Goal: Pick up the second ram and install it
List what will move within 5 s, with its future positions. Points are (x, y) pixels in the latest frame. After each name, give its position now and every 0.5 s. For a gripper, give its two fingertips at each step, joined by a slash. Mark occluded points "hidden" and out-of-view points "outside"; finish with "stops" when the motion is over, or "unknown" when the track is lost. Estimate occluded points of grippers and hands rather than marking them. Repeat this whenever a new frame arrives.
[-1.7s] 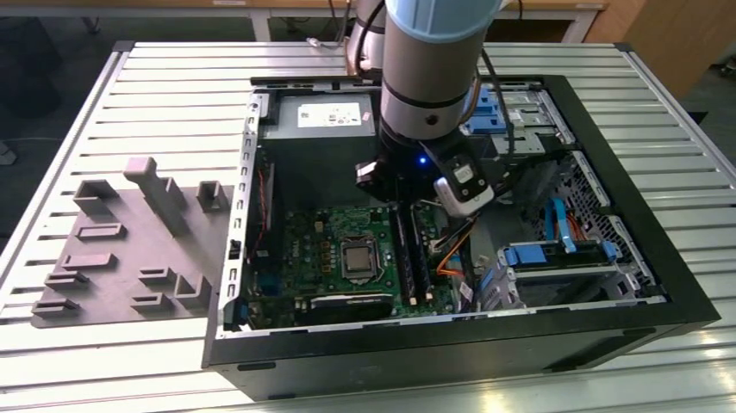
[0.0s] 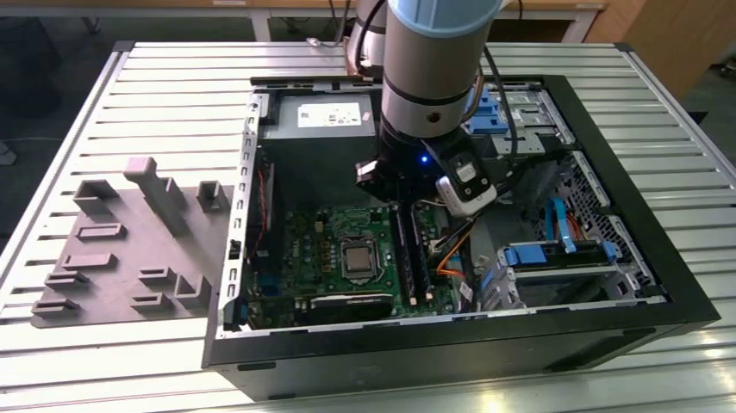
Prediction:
gripper: (404, 211)/(404, 211) (405, 213)/(404, 213) (405, 216)/(405, 216) (406, 220)/(406, 220) (406, 223)/(406, 223) (407, 226)/(407, 226) (407, 228)/(407, 228) (408, 231)/(408, 231) (408, 234)/(408, 234) (409, 237)/(408, 237) (410, 240)/(409, 240)

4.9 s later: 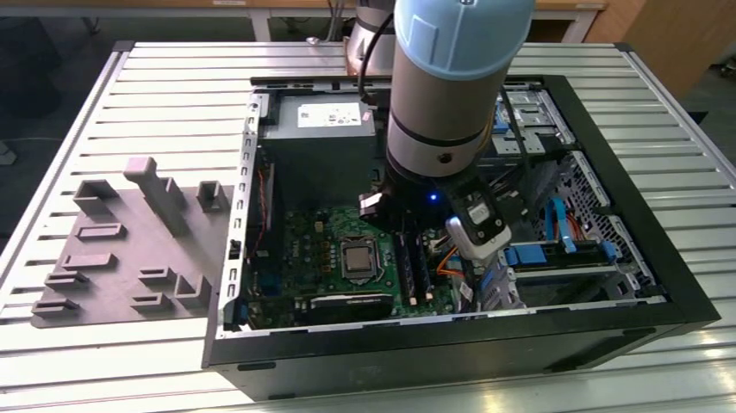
gripper: (409, 239)/(409, 239) (410, 242)/(410, 242) (411, 245)/(410, 245) (411, 249)/(411, 249) (412, 251)/(411, 251) (412, 252)/(411, 252) (412, 253)/(411, 253) stops

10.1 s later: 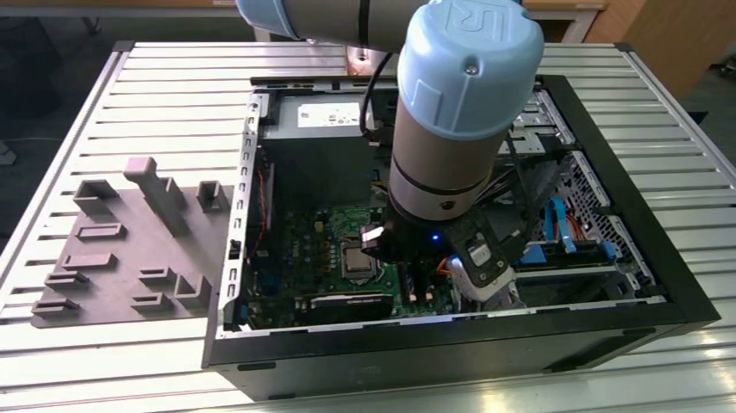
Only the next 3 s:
gripper: (411, 268)/(410, 268) (411, 264)/(411, 264) (413, 258)/(413, 258) (414, 254)/(413, 254) (414, 254)/(413, 254) (413, 248)/(412, 248) (412, 241)/(411, 241)

